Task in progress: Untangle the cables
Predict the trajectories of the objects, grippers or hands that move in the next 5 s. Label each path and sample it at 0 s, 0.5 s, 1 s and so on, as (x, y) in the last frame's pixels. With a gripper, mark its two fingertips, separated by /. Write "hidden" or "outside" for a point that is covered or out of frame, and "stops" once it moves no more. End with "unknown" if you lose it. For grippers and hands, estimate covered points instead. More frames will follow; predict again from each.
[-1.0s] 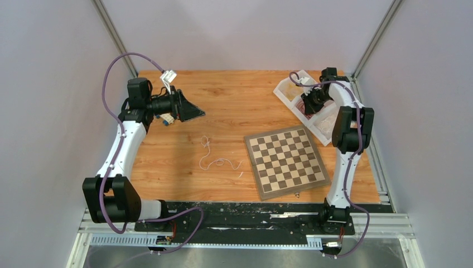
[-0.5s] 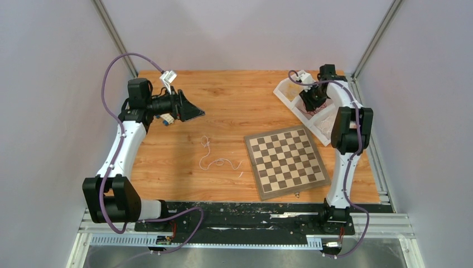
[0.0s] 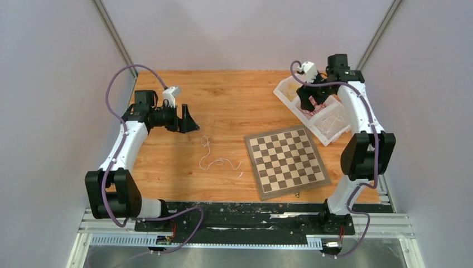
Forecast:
thin white cable: (217, 156) (217, 156) (218, 160) (220, 161) (221, 158) (230, 137) (233, 143) (232, 141) (248, 121) (290, 113) (327, 121)
robot's left gripper: (187, 125)/(199, 128) (194, 154)/(203, 153) (211, 161)/(219, 164) (213, 163)/(221, 170) (216, 148)/(216, 148) (228, 139)/(228, 139) (232, 144)/(232, 144) (231, 139)/(231, 139) (231, 116)/(234, 124) (217, 110)/(226, 124) (217, 113)/(226, 126)
robot's right gripper: (301, 108)/(311, 96) (257, 141)/(262, 131) (264, 134)/(271, 126) (267, 132)/(273, 123) (265, 122)/(270, 106) (243, 146)/(239, 121) (234, 144)/(230, 131) (232, 134)/(232, 134) (236, 112)/(236, 111) (322, 92)/(323, 91) (337, 101)/(338, 101)

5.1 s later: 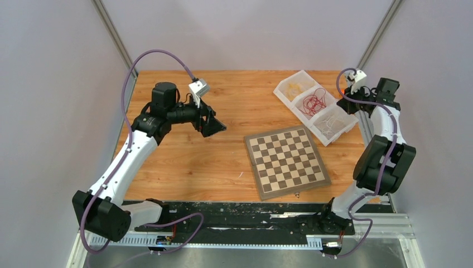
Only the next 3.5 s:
robot's left gripper: (216, 114)/(226, 127) (213, 115)/(224, 127) (212, 117)/(223, 129) (212, 118)/(223, 130) (212, 119)/(223, 131) (211, 120)/(222, 132) (199, 111)/(213, 116) (173, 115)/(189, 114)
robot's right gripper: (336, 103)/(337, 103) (329, 120)/(330, 120) (333, 124)/(334, 123) (338, 124)/(338, 123) (335, 116)/(336, 116) (328, 120)/(333, 116) (324, 99)/(340, 88) (267, 123)/(280, 113)

